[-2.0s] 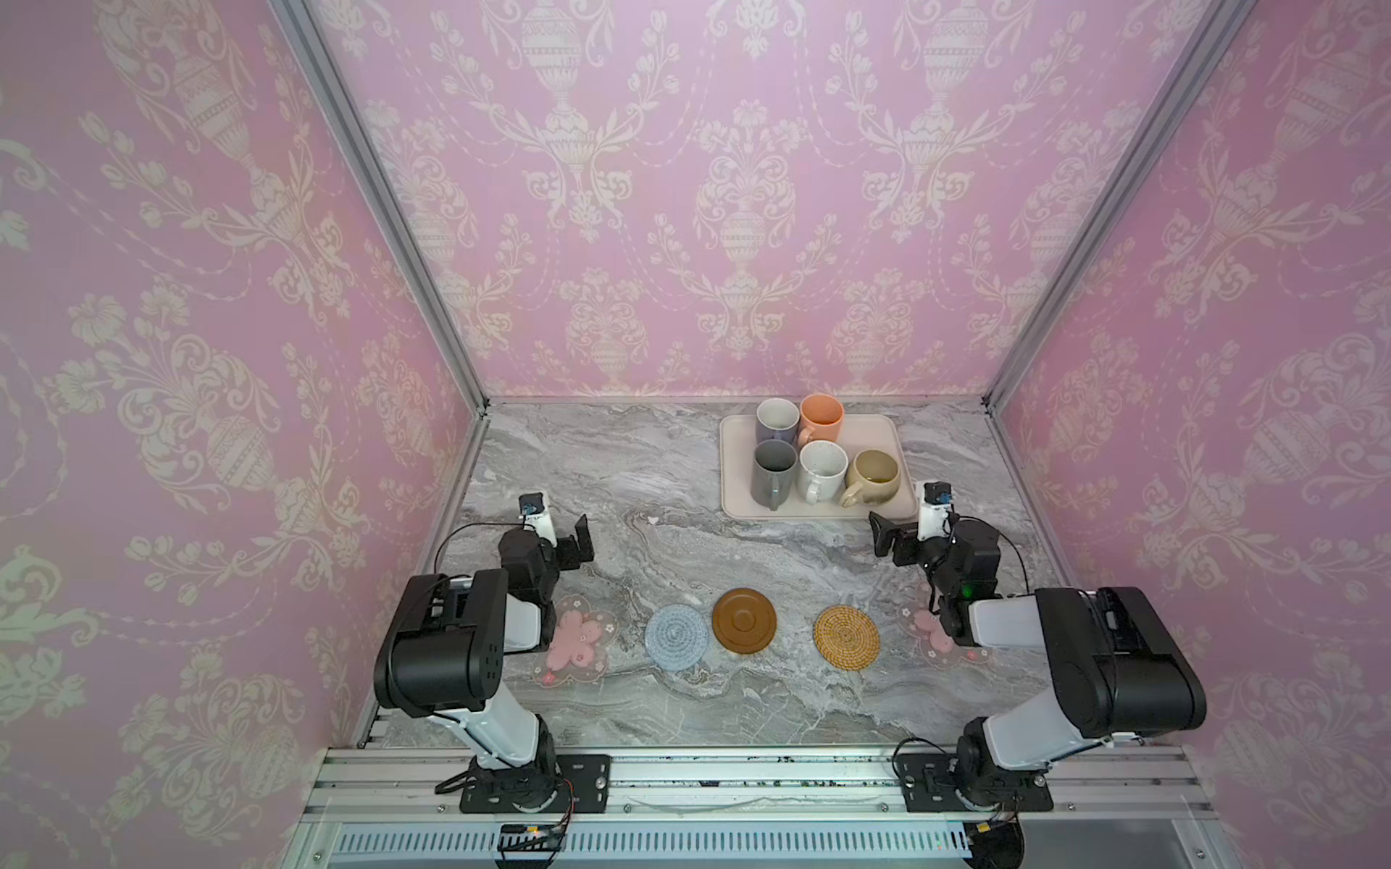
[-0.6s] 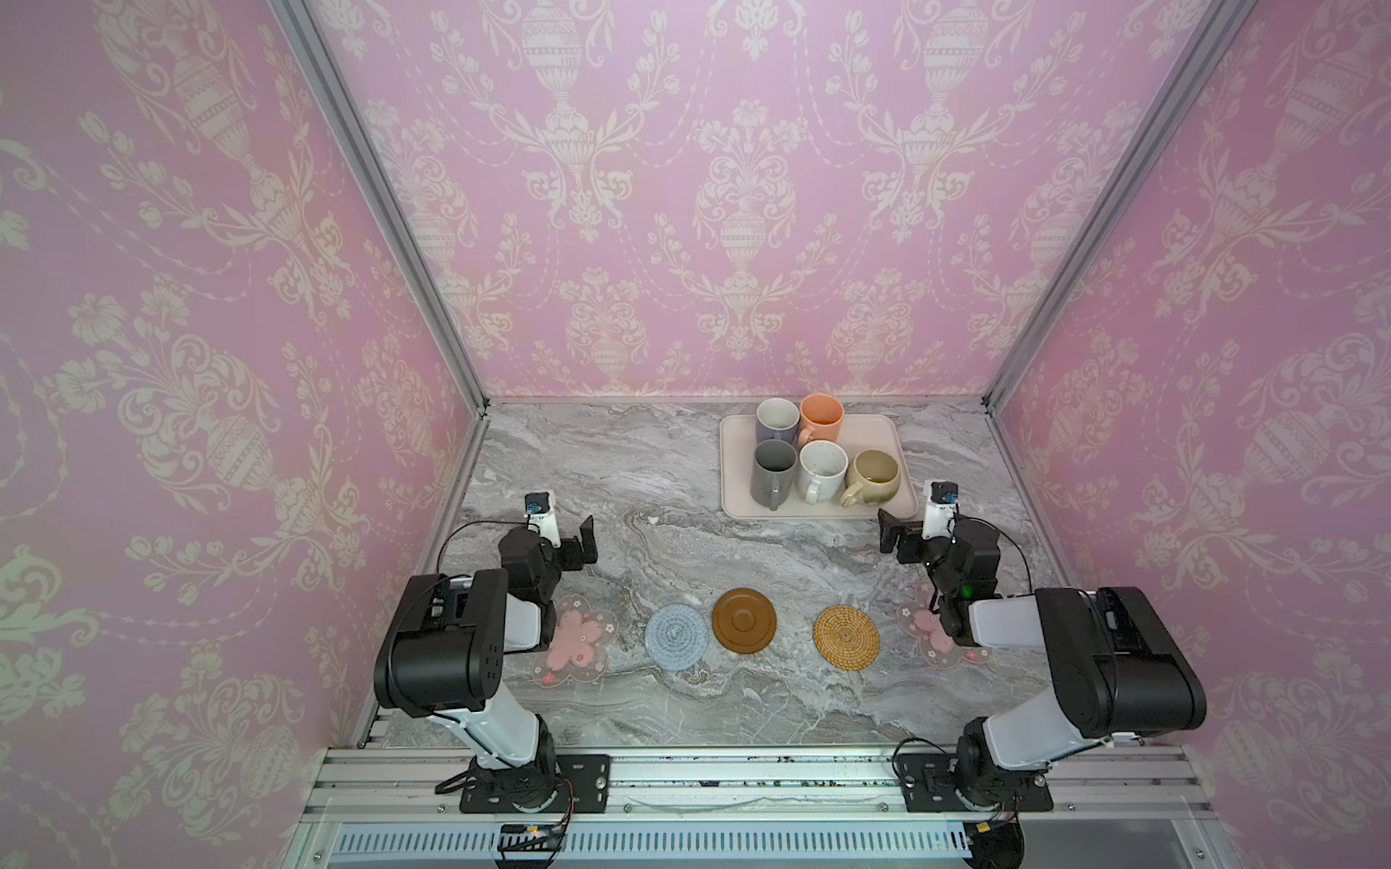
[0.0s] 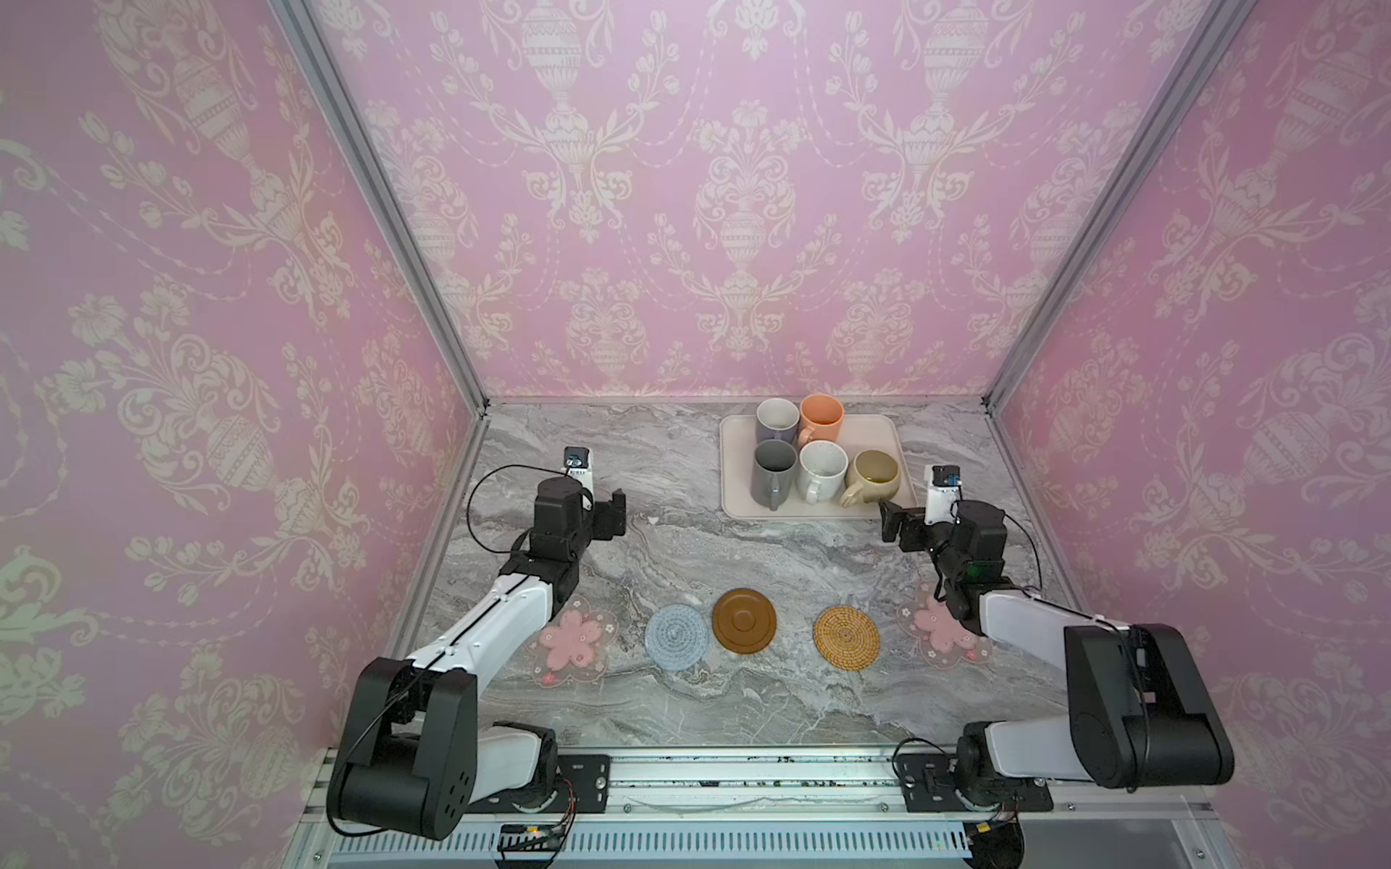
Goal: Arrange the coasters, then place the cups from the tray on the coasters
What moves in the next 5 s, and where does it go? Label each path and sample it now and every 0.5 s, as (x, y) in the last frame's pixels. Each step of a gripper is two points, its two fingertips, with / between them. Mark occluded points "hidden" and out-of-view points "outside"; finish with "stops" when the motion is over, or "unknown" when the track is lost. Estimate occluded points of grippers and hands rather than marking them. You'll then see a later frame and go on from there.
robot's left gripper: (569, 491)/(618, 493) (627, 521)/(652, 524) (654, 606)/(660, 607) (665, 643)/(665, 643) (676, 652)/(677, 652) (681, 624)/(682, 624) (670, 568)/(670, 568) (665, 510)/(665, 510) (678, 478)/(678, 478) (676, 461)/(677, 461) (677, 461)/(687, 456)
robot's right gripper: (881, 501)/(930, 498) (892, 507)/(940, 505) (906, 523)/(952, 530) (912, 530)/(952, 540) (913, 530)/(954, 540) (909, 533)/(950, 544) (907, 536)/(948, 548) (903, 539)/(944, 551) (894, 538)/(933, 551) (888, 543)/(925, 556) (883, 541)/(919, 553)

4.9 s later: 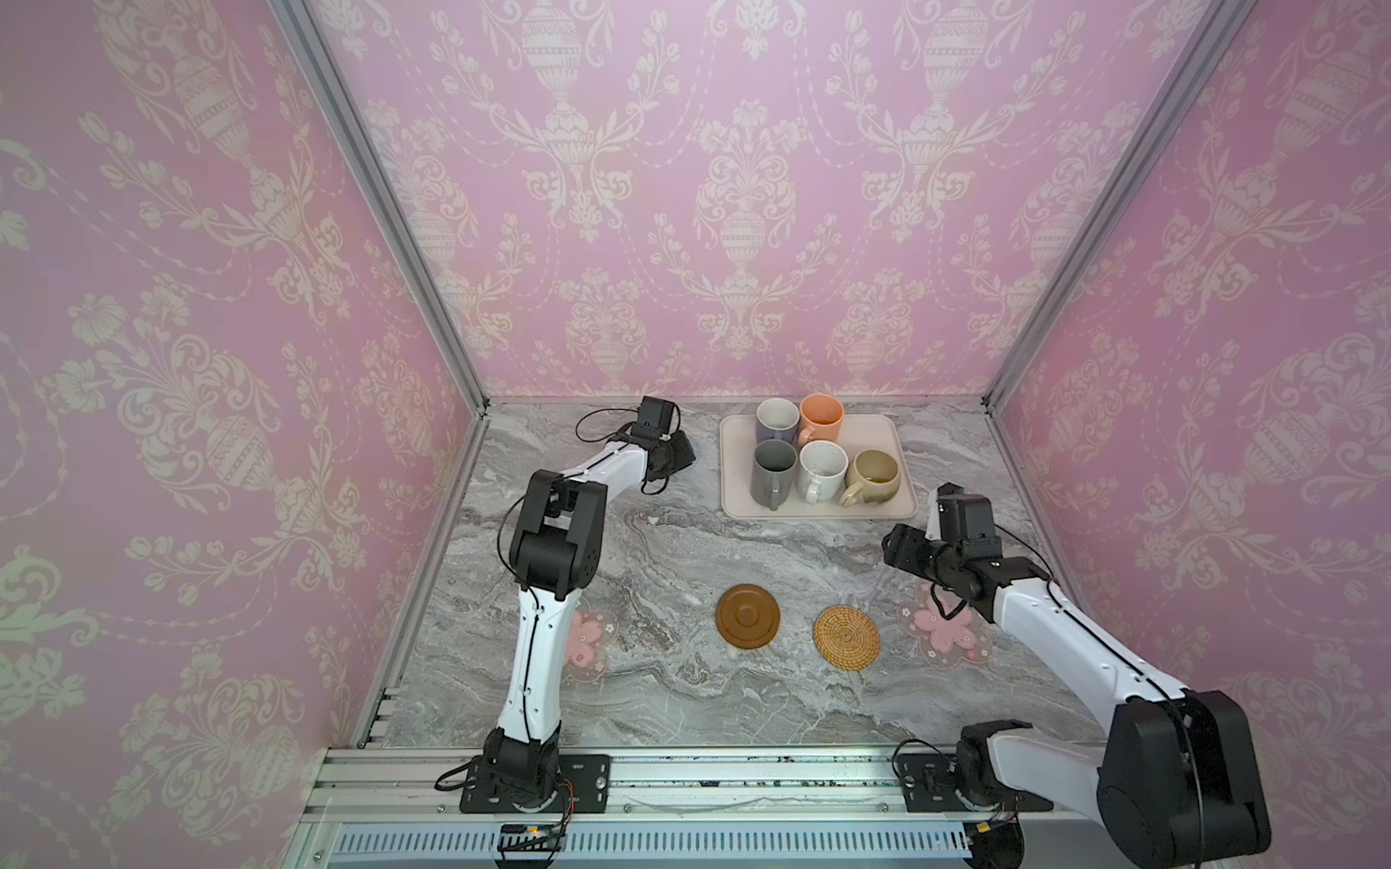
brown wooden round coaster: (748, 617) (748, 617) (748, 617) (748, 617) (748, 617) (748, 617) (736, 606) (720, 591) (702, 567) (691, 541) (676, 517)
robot's left gripper: (677, 460)/(687, 455) (675, 437)/(687, 432) (699, 517)/(700, 517) (695, 547)/(695, 547) (737, 606)/(737, 606) (749, 632)/(749, 632) (746, 621)/(746, 621) (721, 598)/(721, 598) (693, 566)/(693, 566) (683, 537)/(683, 536) (670, 512)/(670, 511)
robot's right gripper: (883, 541)/(920, 554) (878, 540)/(913, 552) (870, 538)/(904, 549) (875, 539)/(904, 549) (877, 545)/(902, 553) (876, 548)/(900, 555) (874, 550)/(896, 558) (872, 552)/(895, 559) (870, 554)/(893, 561) stops

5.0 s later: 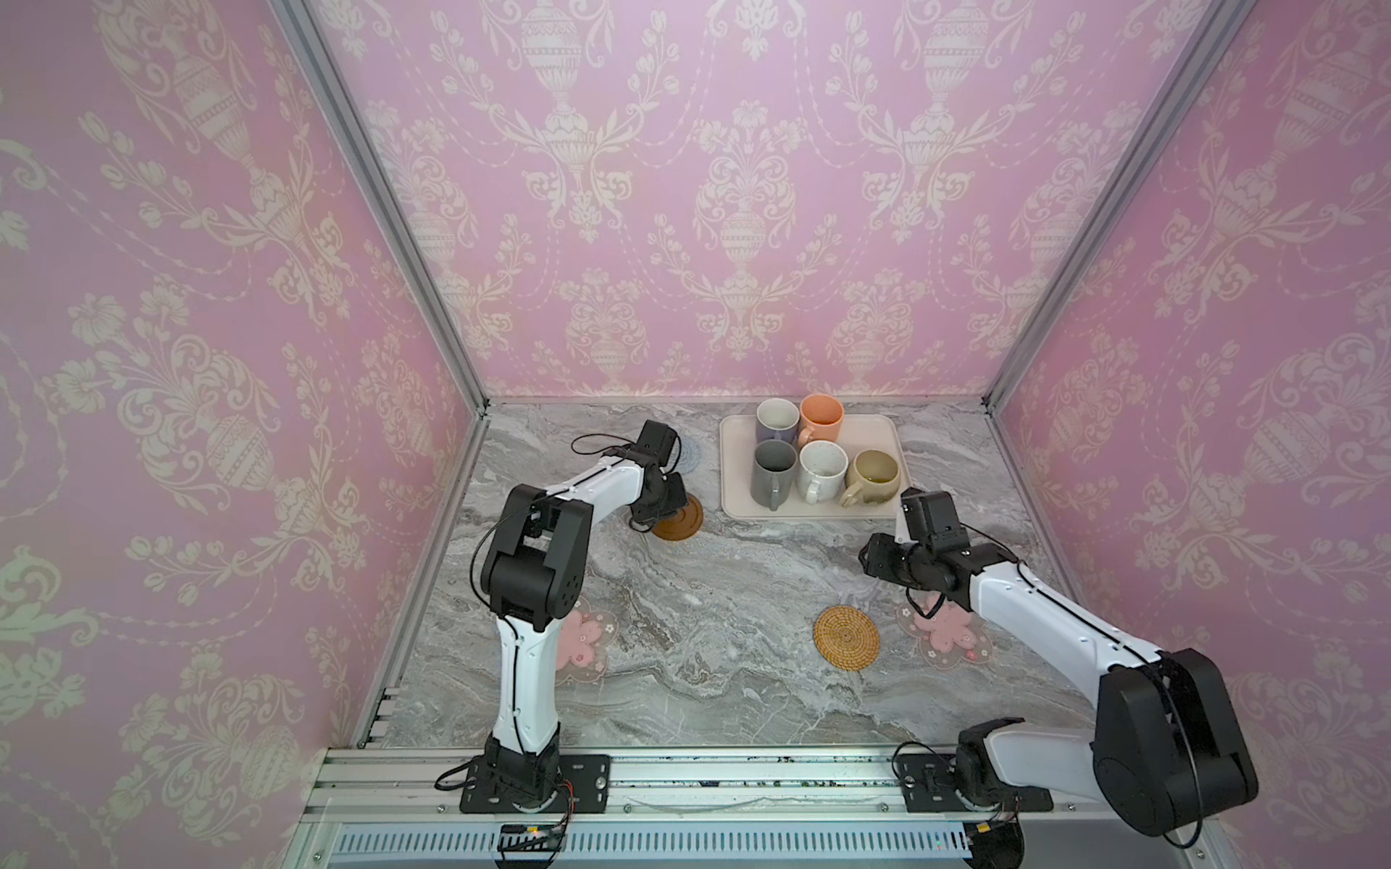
robot's left gripper: (670, 512)/(670, 511) (670, 499)/(670, 499) (669, 498)/(669, 497) (666, 500)/(667, 500) (667, 504)/(668, 504) (667, 512)/(668, 511) (670, 506)/(672, 505) (653, 513)/(660, 511) (651, 545)/(658, 543) (657, 557)/(662, 555) (661, 542)/(667, 541)
robot's right gripper: (860, 555)/(883, 562) (854, 552)/(877, 558) (850, 551)/(874, 558) (849, 549)/(873, 555) (854, 554)/(877, 561) (855, 554)/(879, 560) (855, 555)/(879, 561) (845, 587)/(863, 589) (850, 621)/(865, 623) stops

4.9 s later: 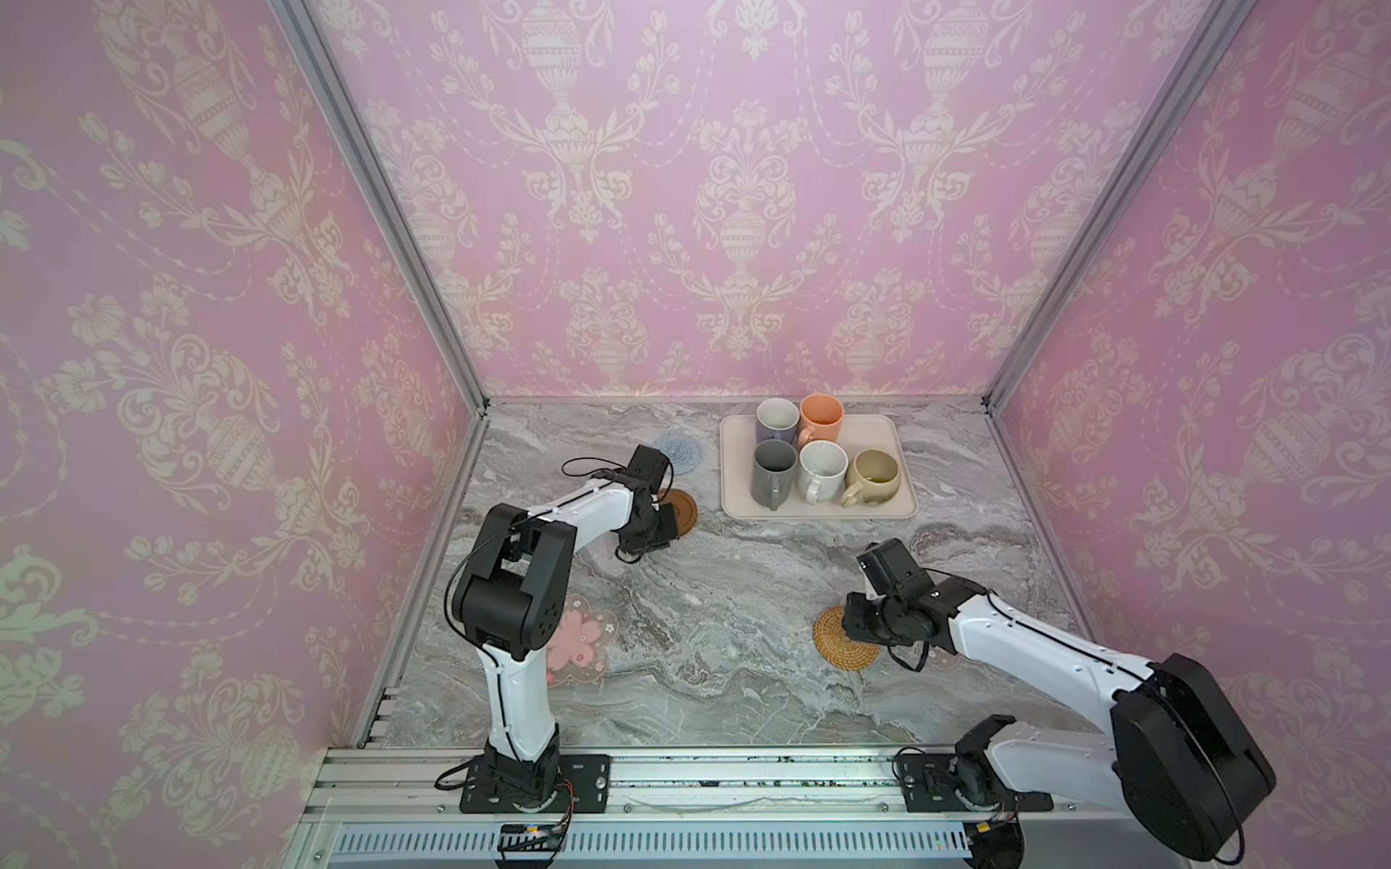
tan woven round coaster: (845, 637) (845, 637) (837, 634) (764, 618) (703, 602) (680, 584) (680, 569) stops
robot's left gripper: (660, 545)/(665, 544) (666, 535)/(672, 534) (668, 508)/(674, 506) (634, 522)/(640, 519) (619, 517)/(625, 515) (626, 523)/(632, 520) (632, 516)/(637, 514) (641, 487)/(646, 485) (674, 465)/(678, 464) (674, 457)/(677, 455) (679, 439)/(683, 437)
robot's right gripper: (843, 624)/(856, 626) (841, 626)/(854, 628) (835, 628)/(841, 629) (765, 614)/(769, 614) (701, 594)/(703, 594) (679, 576)/(681, 576) (682, 560)/(684, 560) (674, 553)/(682, 553) (725, 511)/(734, 512) (758, 522)/(767, 522) (769, 523)/(778, 524)

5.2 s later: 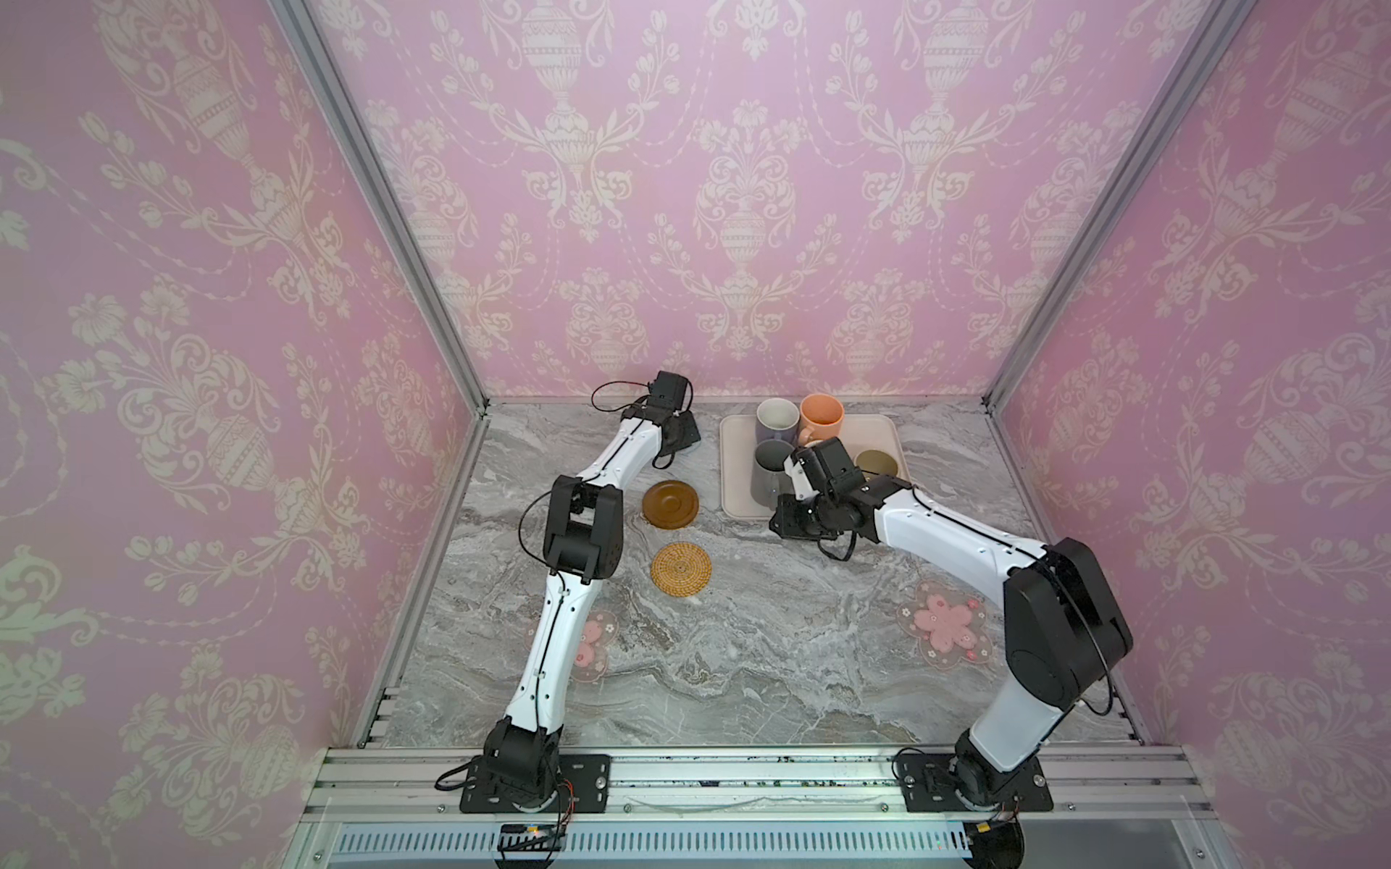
robot's left gripper: (678, 439)/(682, 437) (682, 426)/(687, 425) (660, 467)/(661, 466) (665, 503)/(665, 503) (670, 508)/(670, 508) (677, 492)/(677, 492) (679, 481)/(680, 481) (678, 478)/(678, 478) (672, 493)/(673, 493) (669, 572)/(672, 572) (676, 576)/(679, 575)
robot's right gripper: (770, 525)/(780, 526) (773, 528)/(783, 529) (778, 529)/(787, 530) (775, 535)/(785, 536) (773, 532)/(783, 533) (773, 535)/(782, 536) (773, 537)/(782, 538) (773, 539)/(783, 540) (759, 549)/(769, 549) stops

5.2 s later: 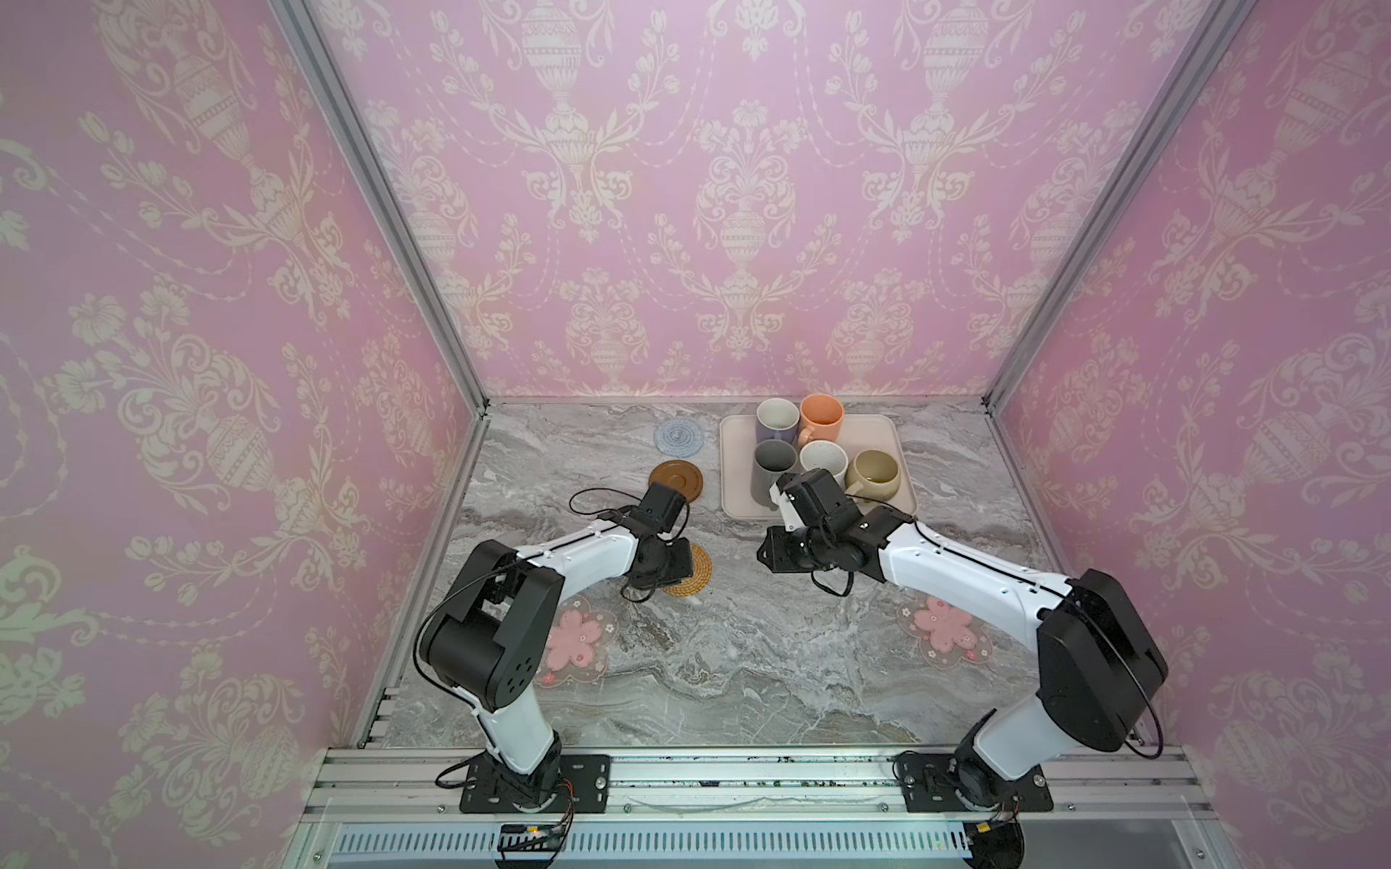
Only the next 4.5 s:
tan woven round coaster: (680, 569) (678, 552) (675, 542) stops
robot's left gripper: (677, 576)/(679, 576) (674, 560)/(675, 559) (670, 546)/(671, 546) (669, 543)/(671, 542) (666, 545)/(669, 545) (665, 545)/(677, 542) (698, 553)/(711, 551) (728, 568)/(742, 567) (744, 568)/(757, 566) (758, 570)/(770, 568)
robot's right gripper: (757, 556)/(767, 556) (758, 558)/(768, 558) (761, 559)/(770, 559) (762, 560)/(771, 560) (762, 559)/(772, 559) (767, 559)/(780, 559) (847, 542)/(878, 550) (966, 580)/(998, 616) (964, 604)/(992, 642) (963, 606)/(991, 640)

